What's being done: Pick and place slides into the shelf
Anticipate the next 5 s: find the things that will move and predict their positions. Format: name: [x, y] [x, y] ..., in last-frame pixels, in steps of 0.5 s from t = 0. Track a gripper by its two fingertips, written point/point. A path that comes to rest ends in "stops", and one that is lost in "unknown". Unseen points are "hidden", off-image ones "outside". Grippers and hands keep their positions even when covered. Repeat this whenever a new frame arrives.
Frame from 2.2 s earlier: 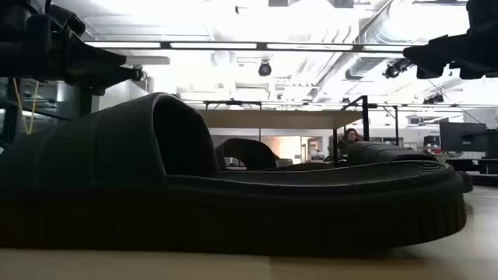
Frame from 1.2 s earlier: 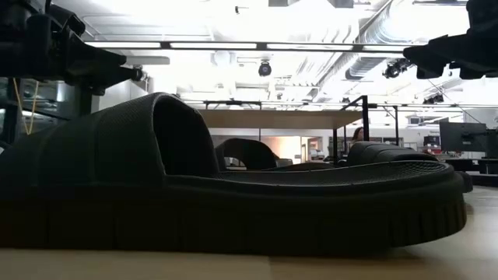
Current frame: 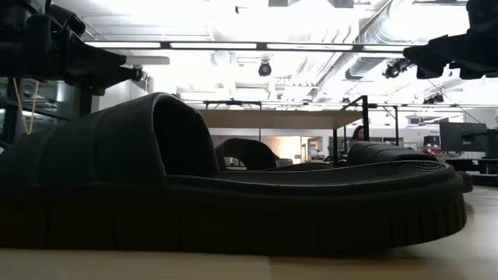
robot's left gripper: [137, 74]/[127, 63] [137, 74]/[127, 63] [137, 74]/[127, 63] [137, 74]/[127, 63] [137, 74]/[127, 62] [137, 74]/[127, 62] [137, 74]/[128, 63] [137, 73]/[128, 60] [137, 75]/[129, 59] [138, 63]/[131, 46] [132, 28]/[123, 7]
robot's right gripper: [428, 47]/[405, 53] [428, 47]/[405, 53] [428, 47]/[405, 53] [428, 47]/[405, 53] [428, 47]/[405, 53] [428, 47]/[405, 53] [428, 47]/[405, 53] [428, 47]/[405, 53] [428, 46]/[405, 54] [422, 45]/[401, 57] [411, 50]/[395, 60]

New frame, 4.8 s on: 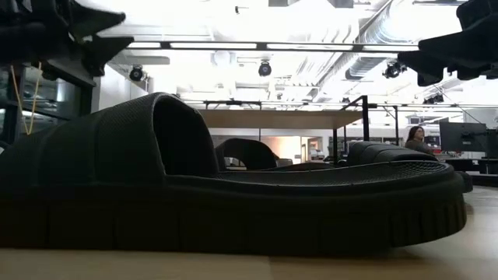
robot's left gripper: [135, 37]/[126, 18] [132, 27]/[122, 5] [132, 25]/[122, 2] [135, 17]/outside [158, 10]/outside [163, 8]/outside stops
robot's right gripper: [416, 48]/[398, 58] [409, 49]/[394, 57] [405, 38]/[394, 43] [385, 30]/[376, 32] [353, 14]/[346, 13] [338, 29]/[332, 18] [318, 53]/[313, 36] [297, 87]/[289, 71] [276, 113]/[268, 95] [254, 135]/[248, 113] [251, 143]/[248, 123]

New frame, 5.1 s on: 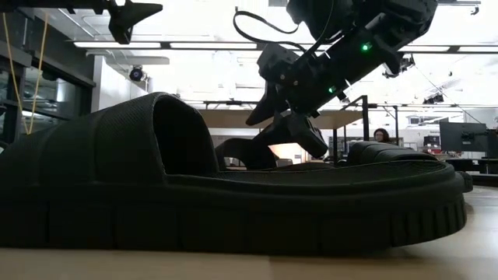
black slide sandal: [268, 163] [268, 163] [268, 163] [268, 163] [270, 162] [265, 135] [262, 61] [268, 51] [275, 36] [284, 12] [291, 14]
robot's left gripper: [163, 7]/outside [164, 8]/outside [164, 8]/outside [164, 8]/outside [164, 8]/outside [164, 12]/outside [164, 13]/outside [163, 6]/outside outside outside outside
robot's right gripper: [251, 143]/[248, 123] [247, 159]/[245, 139] [244, 158]/[244, 142] [243, 154]/[243, 150] [245, 153]/[245, 153] [239, 116]/[239, 115] [243, 54]/[243, 54] [263, 40]/[263, 40] [274, 36]/[274, 36] [286, 11]/[286, 11] [298, 24]/[298, 24]

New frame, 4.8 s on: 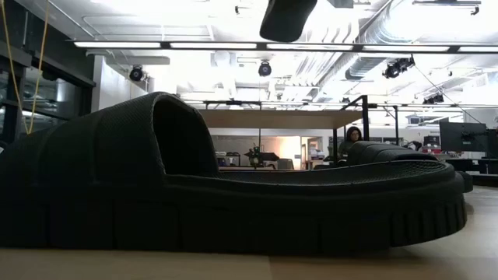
black slide sandal: [289, 9] [295, 21] [297, 28] [296, 35] [294, 44] [293, 45] [307, 7] [321, 13] [331, 33] [328, 55] [328, 73]
robot's right gripper: [292, 15]/[292, 15] [300, 31]/[300, 31] [300, 36]/[300, 36] [294, 53]/[294, 53] [295, 57]/[295, 57] [293, 53]/[293, 53] [314, 11]/[314, 11] [332, 8]/[332, 8] [333, 40]/[333, 40] [327, 62]/[327, 62] [323, 76]/[323, 76]

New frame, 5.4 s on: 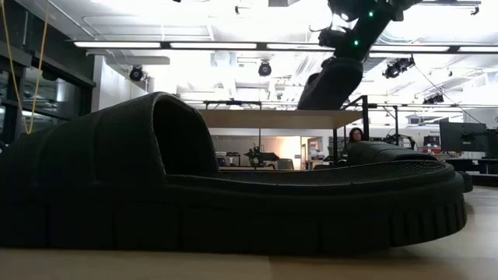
black slide sandal: [330, 86] [329, 92] [330, 98] [333, 99] [337, 100] stops
robot's right gripper: [326, 90]/[326, 90] [326, 91]/[326, 91] [323, 106]/[323, 106] [330, 101]/[330, 101] [329, 105]/[330, 103] [326, 101]/[331, 97] [330, 73]/[336, 73] [324, 41]/[330, 51] [325, 22]/[327, 38] outside/[331, 20] outside/[335, 10]

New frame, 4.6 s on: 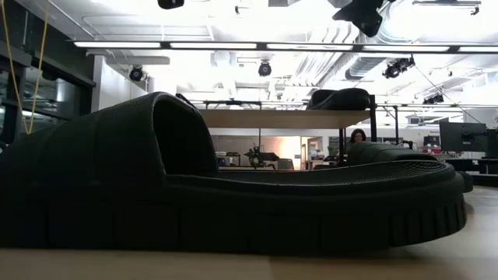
robot's left gripper: outside outside outside outside outside [102, 26]/outside [103, 95]/[118, 35] [104, 129]/[125, 70] [93, 130]/[116, 65] [91, 133]/[119, 71] [88, 142]/[117, 72]
robot's right gripper: outside/[332, 16] outside/[334, 11] [329, 7]/[325, 26] [325, 8]/[321, 28] [317, 1]/[315, 22] [317, 1]/[315, 21] outside/[315, 18] stops

